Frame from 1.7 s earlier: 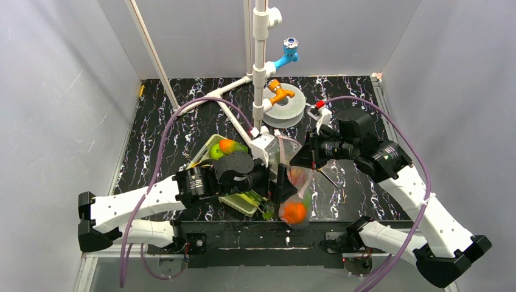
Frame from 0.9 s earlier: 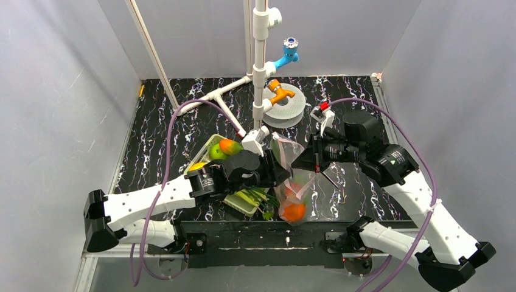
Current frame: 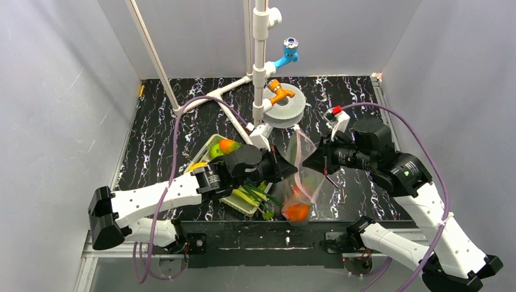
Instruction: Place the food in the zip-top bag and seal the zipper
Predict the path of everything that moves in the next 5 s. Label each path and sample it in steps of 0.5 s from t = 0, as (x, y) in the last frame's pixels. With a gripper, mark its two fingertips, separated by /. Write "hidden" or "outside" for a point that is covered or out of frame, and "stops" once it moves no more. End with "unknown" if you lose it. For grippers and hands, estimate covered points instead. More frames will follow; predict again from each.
clear zip-top bag: (300, 177) (313, 166) (316, 168) (316, 173) (316, 173) (314, 173) (312, 173) (309, 174) (309, 175) stops
yellow pear: (198, 170) hidden hidden hidden (204, 174) (206, 173) (210, 164) (233, 163) (281, 177) (304, 173) (300, 170)
orange fruit: (297, 211) (311, 196) (320, 194) (323, 197) (323, 198) (322, 198) (322, 198) stops
red pepper: (301, 193) (314, 180) (318, 179) (318, 182) (318, 183) (317, 184) (316, 184) (314, 184) (313, 186) stops
long green cucumber: (293, 161) (304, 155) (306, 159) (304, 165) (302, 165) (301, 165) (300, 165) (298, 168) (298, 171) hidden hidden
bumpy light-green gourd: (310, 186) (320, 169) (322, 167) (320, 171) (319, 172) (318, 172) (316, 172) hidden hidden hidden (323, 186)
robot's left gripper: (298, 168)/(298, 168) (300, 156)/(300, 156) (253, 168)/(268, 168) (202, 169)/(228, 171) (188, 170)/(212, 173) (197, 171)/(211, 173) (199, 161)/(214, 162) (231, 171)/(239, 170) (285, 183)/(289, 187) (298, 171)/(306, 178) (284, 174)/(295, 179)
robot's right gripper: (304, 162)/(304, 162) (329, 150)/(329, 150) (319, 155)/(319, 155) (315, 159)/(315, 159) (314, 160)/(314, 160) (312, 160)/(312, 160) (310, 160)/(310, 160) (306, 161)/(306, 161) stops

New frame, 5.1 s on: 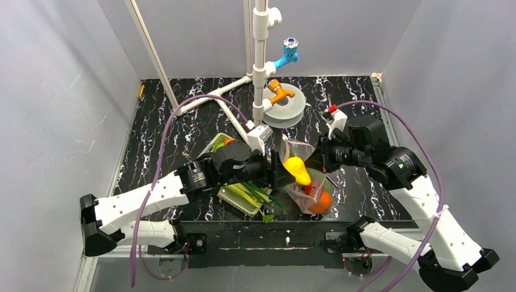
yellow pear: (297, 170) (301, 176) (305, 183) (306, 190) stops
orange-green mango: (239, 148) (239, 148) (239, 148) (239, 148) (239, 148) (239, 148) (239, 148) (239, 148) (240, 148) (246, 150) (261, 162)
red pepper: (309, 188) (311, 191) (314, 192) (317, 191) stops
bumpy light-green gourd: (323, 186) (323, 186) (324, 186) (322, 181) stops
robot's left gripper: (284, 174)/(295, 179) (279, 172)/(296, 181) (274, 174)/(291, 182) (284, 179)/(294, 183) (285, 179)/(286, 180) (243, 172)/(261, 175) (222, 172)/(246, 169) (225, 164)/(243, 150) (233, 162)/(246, 144) (240, 154)/(246, 143) (238, 154)/(244, 147)
robot's right gripper: (305, 163)/(305, 163) (305, 163)/(305, 163) (305, 164)/(305, 164) (303, 164)/(303, 164) (310, 161)/(310, 161) (311, 159)/(311, 159) (309, 160)/(309, 160) (310, 159)/(310, 159) (313, 162)/(313, 162) stops

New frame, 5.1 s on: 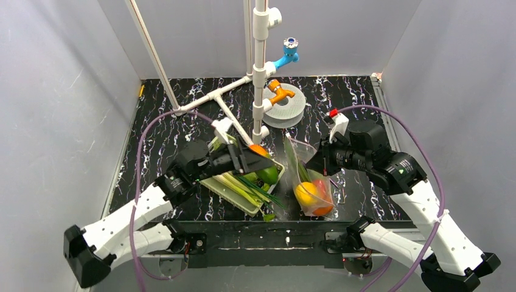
clear zip-top bag: (309, 177) (308, 179) (307, 180) (306, 180) (305, 180) (305, 182) (304, 185) (302, 184) (301, 185) stops
yellow pear: (306, 194) (304, 196) (298, 198) (298, 199) (301, 202) (300, 203) (300, 207) (298, 207) (298, 208) (297, 211) (296, 212)
orange-green mango: (264, 164) (304, 175) (299, 174) (303, 183) (305, 182) (304, 183) (300, 186) (300, 186) (299, 187) (297, 190) (296, 190)
orange fruit: (322, 206) (321, 207) (316, 207) (316, 207) (318, 208) (317, 208) (316, 211) (314, 212) (314, 213) (313, 215) (312, 217)
red pepper: (319, 190) (320, 192) (319, 196) (318, 196) (318, 194) (317, 194) (316, 195) (314, 196) (314, 198) stops
long green cucumber: (295, 165) hidden hidden hidden (292, 173) hidden (287, 180) (283, 177) (282, 177) stops
robot's left gripper: (267, 165)/(273, 164) (311, 172)/(320, 181) (293, 170)/(310, 176) (287, 165)/(305, 172) (284, 165)/(292, 168) (297, 172)/(298, 173) (279, 155)/(296, 168) (250, 126)/(261, 149) (271, 140)/(270, 161) (277, 145)/(273, 160) (276, 156)/(276, 157)
robot's right gripper: (307, 164)/(307, 164) (306, 165)/(306, 165) (308, 164)/(308, 164) (308, 164)/(308, 164) (305, 165)/(305, 165) (303, 166)/(303, 166) (299, 170)/(299, 170) (300, 169)/(300, 169) (298, 172)/(298, 172) (296, 176)/(296, 176) (296, 171)/(297, 170)

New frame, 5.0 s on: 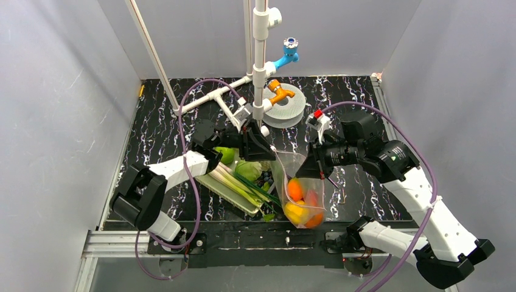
robot's left gripper: (277, 154)/(276, 158) (277, 154)/(277, 154) stops
robot's right gripper: (296, 174)/(296, 174) (293, 164)/(301, 157) (276, 162)/(295, 143) (288, 153)/(298, 144) (288, 155)/(288, 155) (286, 160)/(287, 159) (268, 148)/(280, 135) (274, 140)/(277, 136) (271, 141)/(273, 139) stops

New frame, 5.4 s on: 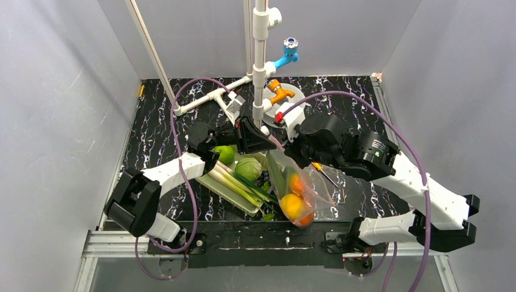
clear zip-top bag: (298, 183) (299, 177) (297, 174) (296, 173) (295, 172) (296, 170) (309, 150) (346, 141) (353, 137) (343, 134) (337, 135)
yellow pear: (293, 206) (299, 198) (301, 193) (299, 193) (296, 191) (297, 190) (303, 172) (340, 160) (346, 146) (334, 136) (326, 134)
orange-green mango: (296, 182) (298, 175) (298, 171) (298, 171) (296, 170) (297, 169) (310, 151) (350, 143) (361, 134) (353, 125) (341, 122)
orange fruit: (303, 215) (309, 208) (310, 204) (310, 203) (308, 200) (307, 198) (304, 186) (341, 176) (343, 161) (337, 153) (337, 150)
red pepper: (306, 198) (310, 191) (310, 187) (310, 186) (308, 184) (308, 182) (312, 168) (350, 161) (356, 151) (349, 141) (345, 135)
long green cucumber: (277, 175) (278, 170) (278, 167) (277, 167) (276, 165) (276, 164) (292, 139) (337, 127) hidden hidden hidden
robot's left gripper: (276, 146)/(276, 146) (273, 140)/(273, 140) (271, 138)/(271, 138) (271, 137)/(271, 137) (269, 135)/(269, 135) (269, 135)/(269, 135) (265, 125)/(268, 137) (247, 116)/(259, 129) (243, 115)/(256, 128) stops
robot's right gripper: (287, 151)/(287, 150) (308, 165)/(309, 165) (329, 180)/(329, 179) (329, 186)/(334, 181) (294, 174)/(311, 160) (293, 157)/(293, 157) (322, 128)/(322, 128) (365, 117)/(365, 117) (372, 108)/(372, 108) (341, 101)/(341, 101) (334, 104)/(334, 104)

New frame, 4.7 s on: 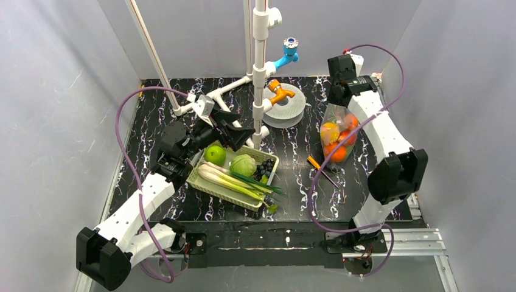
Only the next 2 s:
yellow pear: (330, 133) (327, 134) (331, 133) (320, 126) (320, 126)
orange-green mango: (350, 123) (341, 122) (346, 124) (337, 120) (338, 119)
red pepper: (347, 139) (345, 135) (345, 137) (331, 132) (331, 132)
robot's left gripper: (240, 114)/(254, 128) (240, 114)/(254, 128) (240, 114)/(253, 128) (230, 116)/(247, 130) (191, 134)/(213, 147)
robot's right gripper: (340, 100)/(340, 100) (335, 104)/(335, 104) (322, 102)/(339, 104) (321, 130)/(345, 134) (344, 161)/(364, 168)

